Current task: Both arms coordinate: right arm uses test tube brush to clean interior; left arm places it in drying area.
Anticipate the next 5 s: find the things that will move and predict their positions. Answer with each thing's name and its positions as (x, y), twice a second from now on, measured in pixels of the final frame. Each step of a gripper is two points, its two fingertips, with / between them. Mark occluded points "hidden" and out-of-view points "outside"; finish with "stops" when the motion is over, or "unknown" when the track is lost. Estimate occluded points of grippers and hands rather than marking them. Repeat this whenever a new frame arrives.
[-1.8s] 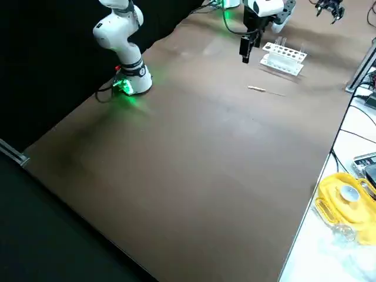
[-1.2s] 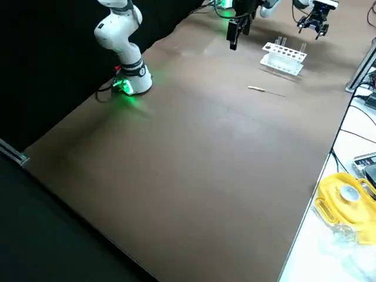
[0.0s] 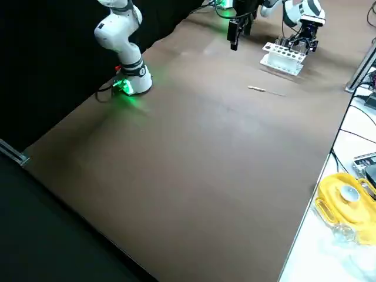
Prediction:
clear glass test tube: (299, 56) (299, 56) (298, 56) (298, 56) (297, 56) (298, 55) (298, 55) (301, 51) (309, 42) (320, 27) (317, 27)
robot's left gripper: (291, 47)/(308, 51) (292, 50)/(304, 53) (294, 51)/(303, 53) (293, 52)/(303, 54) (295, 52)/(301, 54) (295, 52)/(301, 54) (297, 52)/(301, 53) (298, 51)/(302, 52) (308, 41)/(313, 42) (318, 28)/(322, 30) (321, 23)/(323, 27)

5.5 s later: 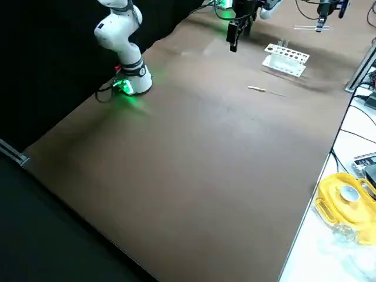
clear glass test tube: (313, 28) (312, 21) (311, 20) (311, 21) (310, 23) (315, 22) (317, 25) (314, 34) (311, 39) (310, 40) (308, 42)
robot's left gripper: (322, 24)/(321, 28) (317, 23)/(314, 26) (319, 22)/(315, 24) (315, 22)/(310, 22) (312, 27)/(308, 27) (317, 27)/(313, 26) (318, 34)/(313, 33) (315, 40)/(310, 39) (313, 43)/(308, 42) (312, 45)/(307, 44) (310, 47)/(305, 47)

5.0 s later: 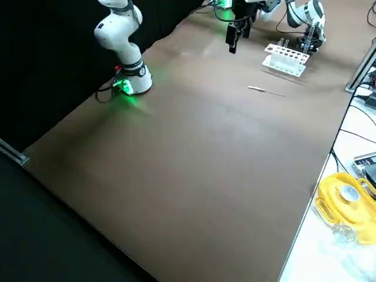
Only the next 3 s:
clear glass test tube: (308, 42) (308, 44) (308, 47) (308, 49) stops
robot's left gripper: (310, 47)/(305, 47) (309, 49)/(303, 48) (312, 49)/(300, 48) (320, 44)/(303, 42) (324, 26)/(310, 24) outside outside

